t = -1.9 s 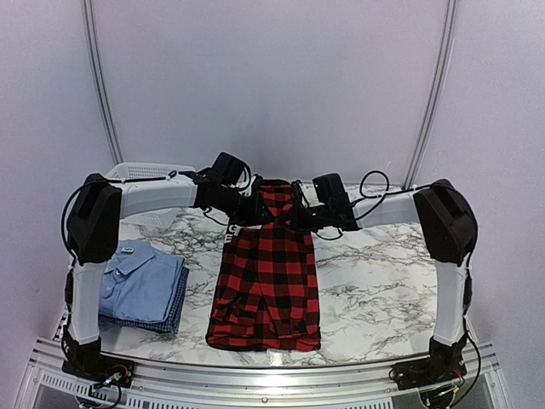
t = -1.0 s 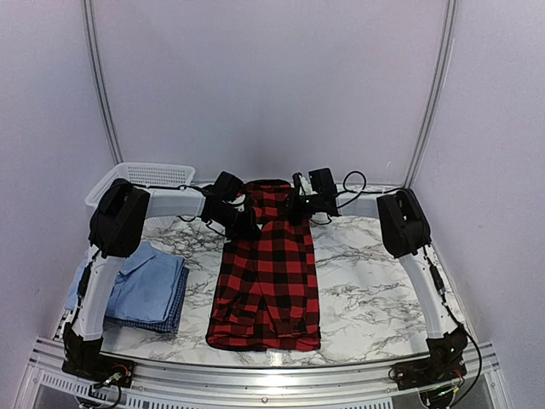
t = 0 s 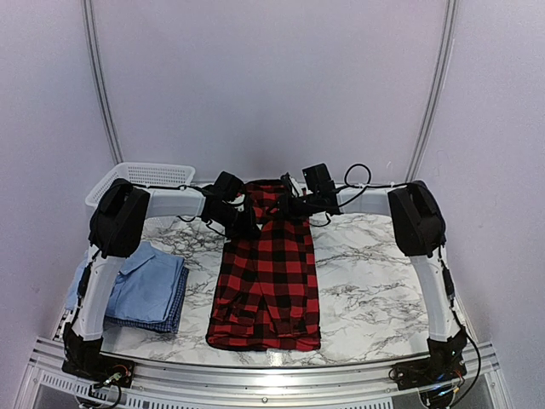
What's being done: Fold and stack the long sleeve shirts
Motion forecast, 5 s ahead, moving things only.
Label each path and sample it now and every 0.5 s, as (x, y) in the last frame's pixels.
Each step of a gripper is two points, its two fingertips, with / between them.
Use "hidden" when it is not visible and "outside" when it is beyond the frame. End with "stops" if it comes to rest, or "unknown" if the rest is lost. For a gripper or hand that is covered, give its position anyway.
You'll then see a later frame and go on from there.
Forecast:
robot's left gripper: (258, 234)/(259, 234) (257, 234)/(258, 233) (257, 233)/(258, 233) (256, 233)/(257, 233) (256, 233)/(258, 233) (256, 233)/(257, 232) (256, 233)/(257, 232) (256, 233)/(257, 232) (255, 232)/(256, 232) (254, 231)/(258, 229) (242, 203)/(246, 201)
robot's right gripper: (268, 213)/(275, 215) (280, 207)/(288, 210) (288, 199)/(296, 203) (295, 189)/(304, 193) (295, 210)/(303, 213) (294, 215)/(302, 218) (294, 212)/(302, 215) (293, 217)/(294, 217) (302, 215)/(302, 215) (300, 213)/(307, 215) (286, 216)/(293, 216)

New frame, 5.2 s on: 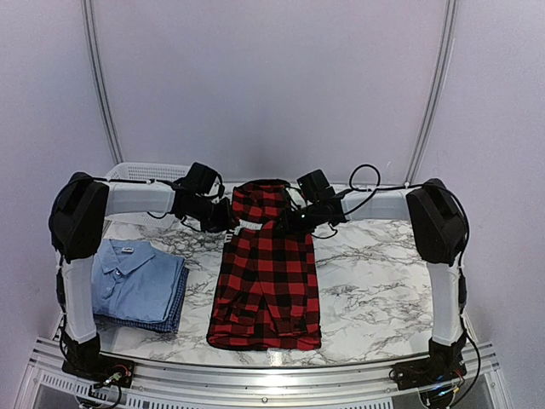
red and black plaid shirt: (268, 270) (267, 268) (267, 258) stops
robot's left gripper: (235, 226)/(239, 224) (233, 249)/(237, 247) (238, 235)/(243, 233) (217, 252)/(223, 249) (213, 298)/(221, 295) (209, 298)/(221, 295) (218, 291)/(229, 288) (224, 294)/(230, 292) (236, 292)/(236, 292) (233, 290)/(233, 290) (224, 306)/(230, 302)
robot's right gripper: (274, 229)/(281, 229) (270, 239)/(276, 240) (270, 223)/(278, 224) (297, 235)/(308, 236) (314, 287)/(327, 288) (313, 298)/(327, 300) stops

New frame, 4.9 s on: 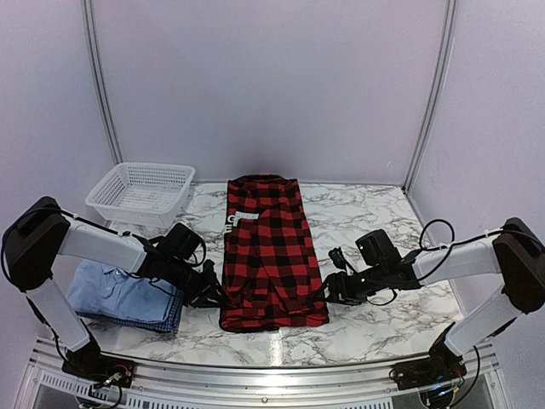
red and black plaid shirt: (268, 258) (268, 258) (268, 258) (268, 258) (268, 257) (268, 255) (267, 240) (266, 221) (266, 217) stops
robot's left gripper: (226, 305)/(231, 302) (211, 299)/(225, 293) (216, 303)/(231, 298) (223, 305)/(235, 301) (231, 306)/(235, 304) (235, 303)/(235, 303) (234, 263)/(234, 263) (239, 223)/(239, 223) (238, 222)/(238, 222) (239, 213)/(240, 213) (223, 213)/(239, 197)
robot's right gripper: (313, 298)/(328, 300) (311, 297)/(325, 299) (308, 300)/(321, 303) (305, 303)/(317, 306) (305, 306)/(310, 308) (308, 309)/(308, 309) (300, 267)/(300, 267) (293, 226)/(293, 226) (290, 223)/(290, 223) (290, 214)/(290, 214) (287, 202)/(296, 208)

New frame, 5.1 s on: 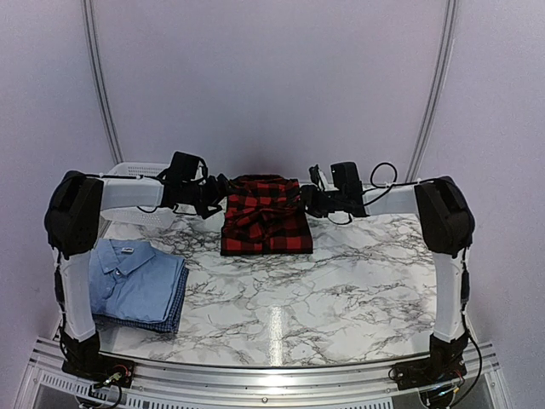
robot's left gripper: (222, 208)/(238, 191) (217, 223)/(227, 216) (231, 229)/(237, 225) (241, 219)/(247, 215) (236, 204)/(247, 197) (218, 193)/(229, 188) (240, 219)/(245, 217) (243, 201)/(249, 198) (228, 198)/(236, 193) (231, 206)/(236, 204) (235, 204)/(242, 199)
robot's right gripper: (288, 200)/(298, 206) (292, 194)/(304, 199) (284, 216)/(290, 216) (280, 221)/(284, 221) (272, 205)/(278, 205) (273, 202)/(284, 202) (295, 210)/(307, 210) (297, 219)/(309, 218) (289, 220)/(300, 218) (263, 237)/(272, 235) (263, 249)/(275, 246)

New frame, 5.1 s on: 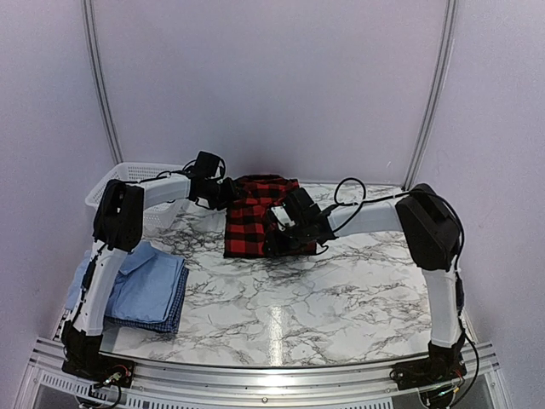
red and black plaid shirt: (267, 218) (267, 218) (267, 218) (267, 218) (268, 219) (270, 237) (271, 251) stops
robot's left gripper: (233, 203)/(243, 197) (220, 212)/(230, 206) (221, 248)/(231, 243) (221, 254)/(231, 249) (227, 255)/(230, 254) (223, 269)/(223, 269) (204, 292)/(215, 289) (225, 258)/(239, 256) (287, 276)/(299, 276) (286, 291)/(296, 291) (287, 291)/(297, 291)
robot's right gripper: (264, 249)/(278, 246) (288, 234)/(298, 234) (300, 253)/(311, 253) (311, 252)/(323, 252) (313, 253)/(313, 253) (313, 271)/(313, 271) (320, 299)/(331, 297) (325, 265)/(334, 263) (314, 258)/(324, 254) (312, 251)/(319, 248) (317, 239)/(317, 239)

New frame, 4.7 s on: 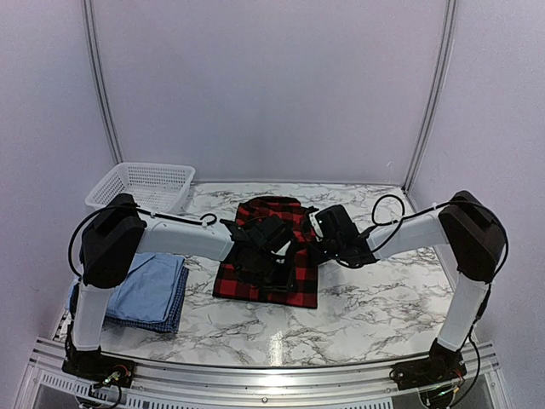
robot's left gripper: (286, 291)/(297, 291) (287, 291)/(297, 291) (288, 291)/(297, 291) (288, 290)/(297, 290) (281, 262)/(290, 261) (261, 264)/(270, 262) (260, 263)/(269, 261) (254, 260)/(263, 257) (224, 256)/(234, 252) (211, 275)/(222, 273) (209, 290)/(220, 289)
robot's right gripper: (314, 246)/(315, 245) (312, 234)/(312, 234) (307, 221)/(316, 216) (314, 227)/(324, 223) (299, 247)/(303, 246) (292, 264)/(294, 264) (286, 235)/(289, 234) (285, 237)/(290, 236) (293, 221)/(303, 219) (314, 267)/(325, 266) (314, 305)/(325, 305)

